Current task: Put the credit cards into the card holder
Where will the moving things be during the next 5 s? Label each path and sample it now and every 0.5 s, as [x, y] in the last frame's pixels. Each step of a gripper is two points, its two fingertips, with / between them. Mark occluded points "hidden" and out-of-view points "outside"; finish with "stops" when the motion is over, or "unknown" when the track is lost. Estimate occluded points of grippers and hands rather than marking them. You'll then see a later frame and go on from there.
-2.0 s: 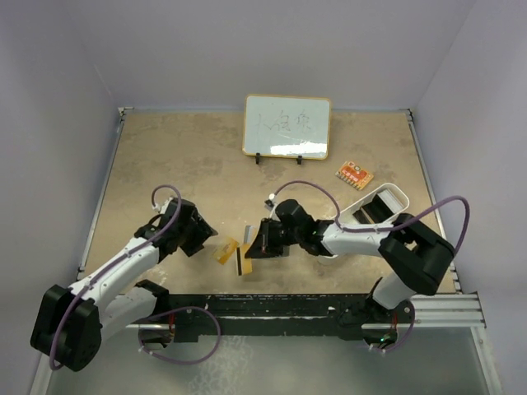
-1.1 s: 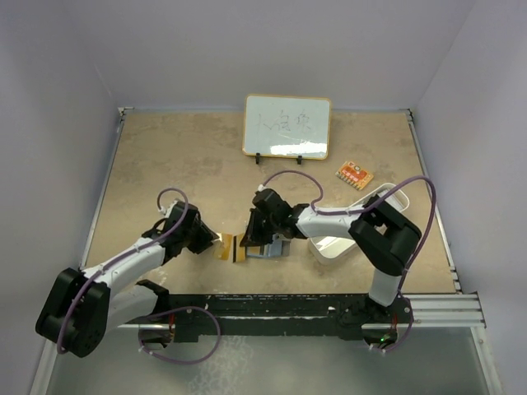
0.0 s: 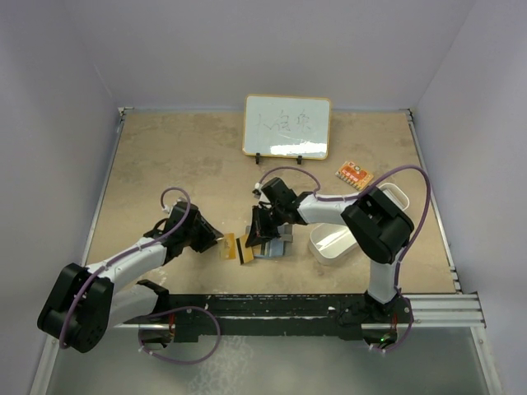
robot's left gripper: [216, 240]/[221, 235] [215, 239]/[223, 232] [216, 239]/[224, 231] [218, 237]/[227, 228] [210, 242]/[221, 232] [216, 245]/[227, 235] [219, 245]/[230, 234] stops
robot's right gripper: [247, 246]/[247, 246] [242, 245]/[242, 245] [243, 242]/[243, 242] [238, 238]/[238, 238] [248, 246]/[248, 246] [252, 257]/[252, 257] [248, 257]/[248, 257] [247, 254]/[247, 254] [249, 250]/[249, 250] stops

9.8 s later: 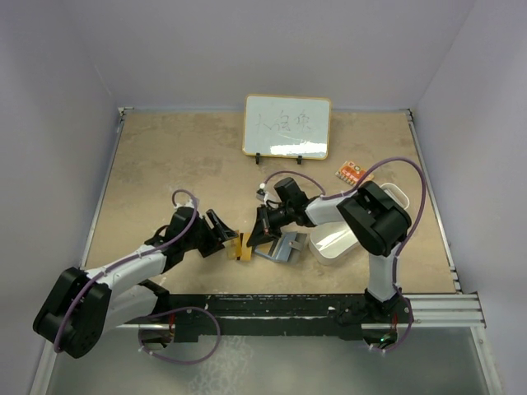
gold credit card with black stripe: [234, 246] [232, 246] [231, 244] [229, 244] [222, 249] [221, 249] [226, 244] [232, 240] [240, 237] stops
gold credit card with black stripe: [245, 246] [244, 245] [240, 241] [237, 240] [240, 245] [247, 247] [267, 245] [284, 243] [281, 238] [274, 233] [272, 231]
grey folding card holder: [278, 245] [278, 245] [278, 245] [278, 245] [279, 245] [280, 246] [278, 245] [276, 244] [272, 244] [268, 240] [267, 239]
robot's left gripper: [222, 247]/[235, 237] [222, 247]/[235, 237] [223, 247]/[236, 237] [225, 248]/[235, 240] [226, 250]/[227, 249] [225, 251]/[225, 250] [223, 248]/[224, 247] [232, 241]/[233, 241] [240, 236]/[240, 236] stops
robot's right gripper: [247, 245]/[247, 245] [247, 244]/[247, 244] [244, 240]/[244, 240] [241, 238]/[241, 238] [244, 244]/[244, 244] [247, 244]/[247, 244] [254, 234]/[254, 234] [287, 242]/[287, 242] [289, 238]/[289, 238] [276, 229]/[276, 229] [274, 227]/[274, 227]

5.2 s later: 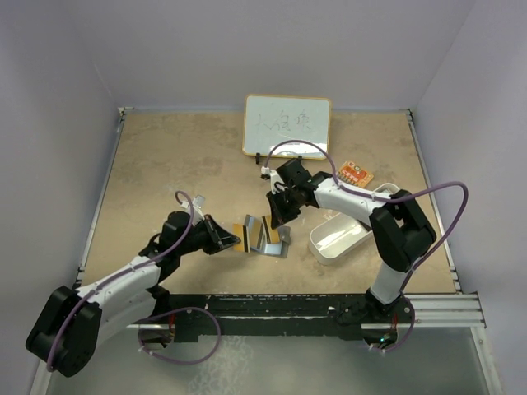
gold credit card with black stripe: [240, 238] [239, 240] [238, 241] [239, 241] [241, 241] [243, 239] [244, 239] [245, 238] [246, 237] [248, 238] [251, 239]
grey folding card holder: [267, 238] [263, 238] [261, 238] [260, 238] [261, 238] [259, 239] [254, 239] stops

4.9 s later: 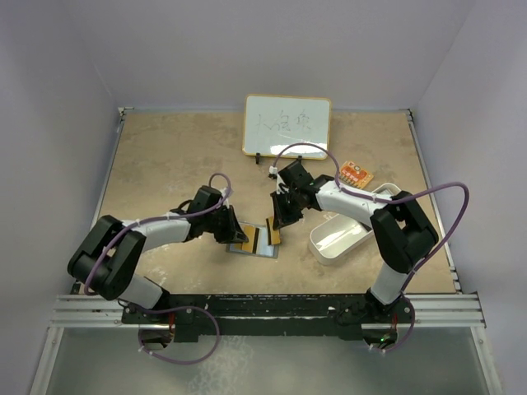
gold credit card with black stripe: [250, 239] [253, 239] [254, 239] [254, 239] [254, 239] [259, 239] [262, 239] [264, 239] stops
gold credit card with black stripe: [273, 231] [273, 232] [273, 232] [275, 233] [277, 234] [278, 234] [282, 235] [287, 237] [290, 239] [289, 238] [288, 234]
robot's left gripper: [247, 240]/[248, 240] [249, 239]/[249, 239] [250, 240]/[251, 239] [243, 237]/[250, 234] [244, 235]/[251, 232] [254, 237]/[259, 234] [261, 235]/[266, 232] [261, 234]/[266, 232] [253, 230]/[254, 229] [255, 234]/[255, 233] [262, 235]/[262, 235]
robot's right gripper: [274, 228]/[274, 228] [274, 229]/[274, 229] [274, 228]/[274, 228] [276, 227]/[276, 227] [279, 231]/[279, 231] [279, 231]/[279, 231] [279, 228]/[279, 228] [287, 232]/[287, 232] [290, 234]/[290, 234] [288, 233]/[288, 233] [286, 231]/[286, 231]

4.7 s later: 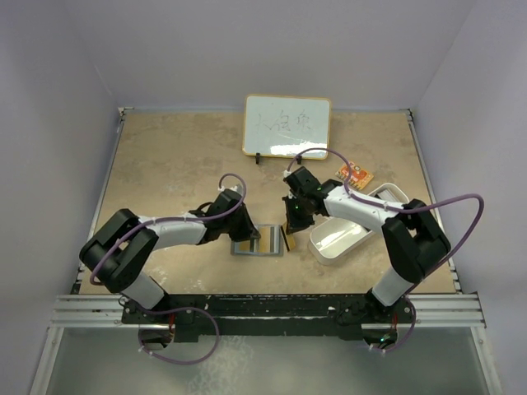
gold credit card with black stripe: [288, 237] [287, 232] [287, 226] [277, 229] [264, 235] [262, 238] [262, 238] [262, 239] [269, 236] [275, 233] [276, 235]
robot's left gripper: [259, 235]/[260, 235] [262, 235]/[262, 235] [243, 227]/[255, 221] [230, 230]/[244, 222] [235, 231]/[248, 223] [237, 233]/[250, 224] [240, 231]/[250, 224] [245, 228]/[246, 227] [240, 232]/[241, 231] [236, 235]/[237, 235] [234, 237]/[245, 231]
robot's right gripper: [287, 232]/[287, 232] [286, 231]/[286, 231] [287, 223]/[287, 223] [271, 220]/[271, 220] [262, 229]/[262, 229] [261, 235]/[261, 235] [261, 235]/[261, 235] [261, 236]/[261, 236] [267, 235]/[267, 235] [275, 228]/[275, 228] [275, 231]/[275, 231]

